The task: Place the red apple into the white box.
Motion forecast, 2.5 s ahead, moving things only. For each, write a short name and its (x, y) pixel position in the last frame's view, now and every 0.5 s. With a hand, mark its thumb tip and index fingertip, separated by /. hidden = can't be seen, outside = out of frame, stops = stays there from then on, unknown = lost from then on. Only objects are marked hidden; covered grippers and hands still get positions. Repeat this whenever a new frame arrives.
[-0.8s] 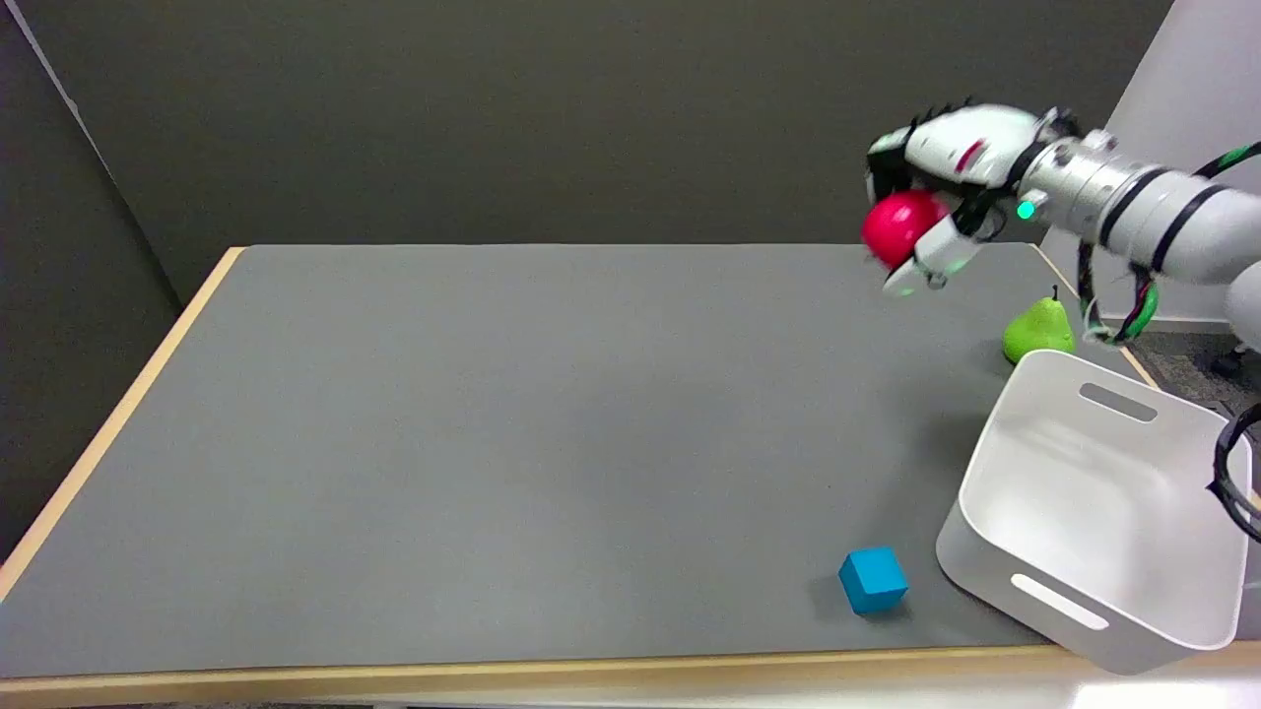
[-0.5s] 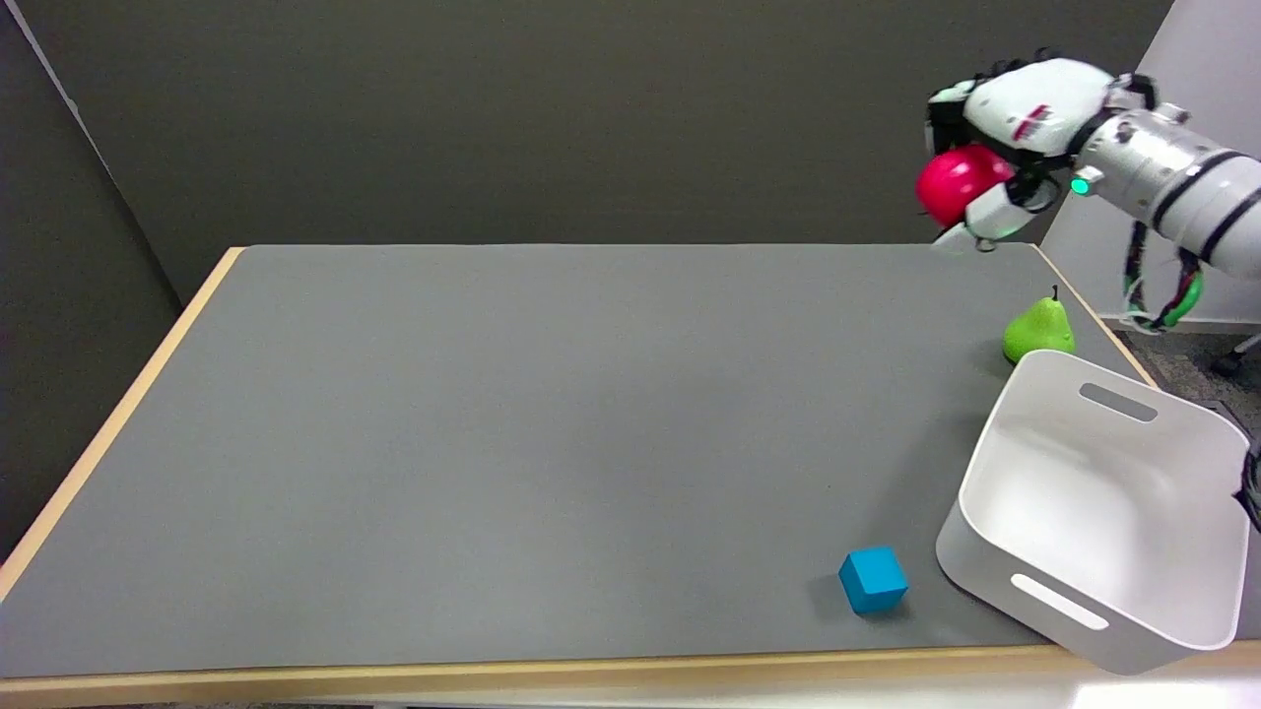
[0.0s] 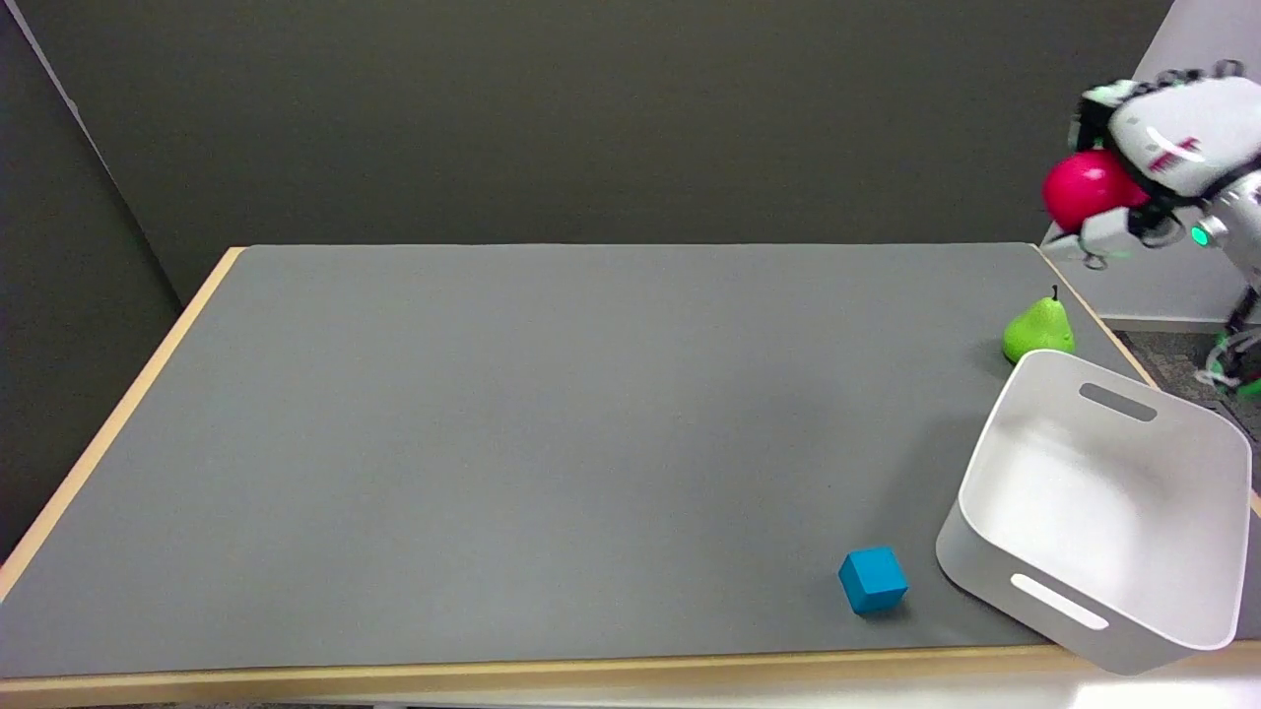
red apple: (1092, 193) (1141, 254) (1129, 330) (1134, 395) (1090, 440) (1054, 465)
white five-fingered robot hand: (1046, 248)/(1078, 150) (1089, 309)/(1139, 206) (1074, 379)/(1129, 284) (1074, 436)/(1136, 349) (1063, 431)/(1135, 330) (1054, 420)/(1133, 307)

